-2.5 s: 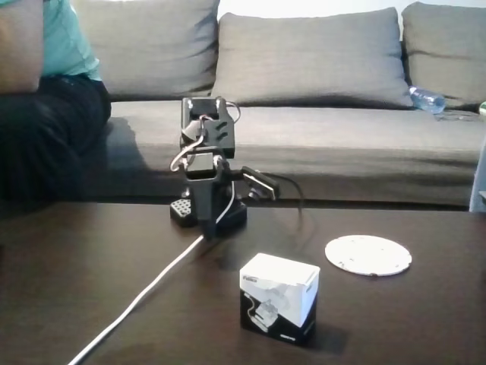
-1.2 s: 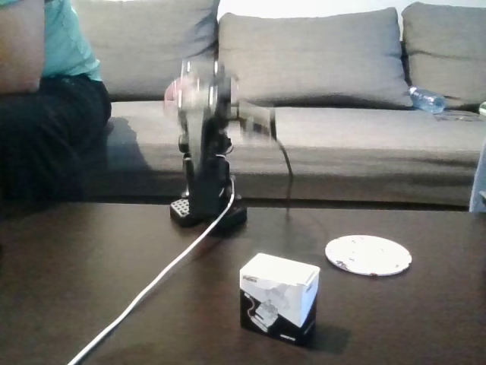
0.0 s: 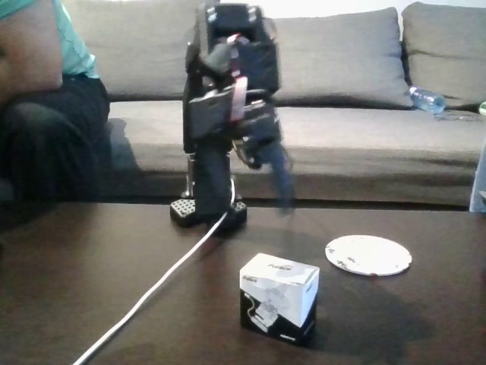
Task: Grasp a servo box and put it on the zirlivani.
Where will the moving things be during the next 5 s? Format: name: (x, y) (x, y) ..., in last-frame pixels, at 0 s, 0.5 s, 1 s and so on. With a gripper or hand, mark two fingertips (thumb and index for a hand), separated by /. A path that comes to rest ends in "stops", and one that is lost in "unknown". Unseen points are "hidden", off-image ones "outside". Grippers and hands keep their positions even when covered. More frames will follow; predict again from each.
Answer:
black and white servo box: (279, 299) (279, 299) (279, 299) (279, 299) (279, 299) (279, 299) (278, 299) (280, 298) (290, 291) (336, 245) (349, 201)
gripper: (236, 217)/(285, 215) (235, 195)/(300, 189) (237, 259)/(305, 246) (268, 248)/(327, 235) (265, 255)/(325, 240) (261, 280)/(320, 262) (258, 300)/(316, 279) (264, 313)/(295, 301) (271, 303)/(294, 296) (331, 250)/(354, 245) (337, 194)/(361, 191)

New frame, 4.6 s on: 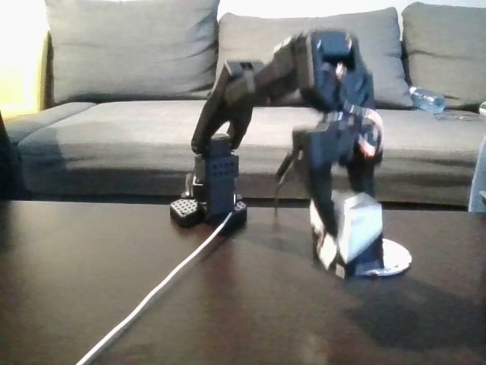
black and white servo box: (347, 234) (350, 200) (358, 196) (364, 199) (368, 207) (373, 218) (378, 227) stops
gripper: (334, 234)/(357, 229) (340, 194)/(364, 192) (348, 194)/(370, 194) (336, 204)/(356, 205) (357, 205)/(376, 204) (361, 215)/(381, 214) (361, 215)/(399, 213) (360, 180)/(397, 174) (322, 190)/(333, 189) (245, 245)/(245, 245) (232, 239)/(232, 239)

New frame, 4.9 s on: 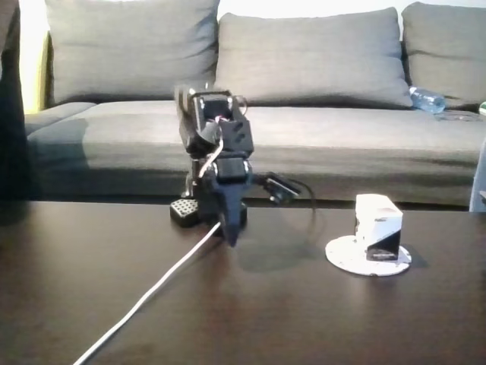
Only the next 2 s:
human hand: outside outside (2, 126)/(4, 141) (62, 130)/(67, 141) (122, 133)/(130, 141)

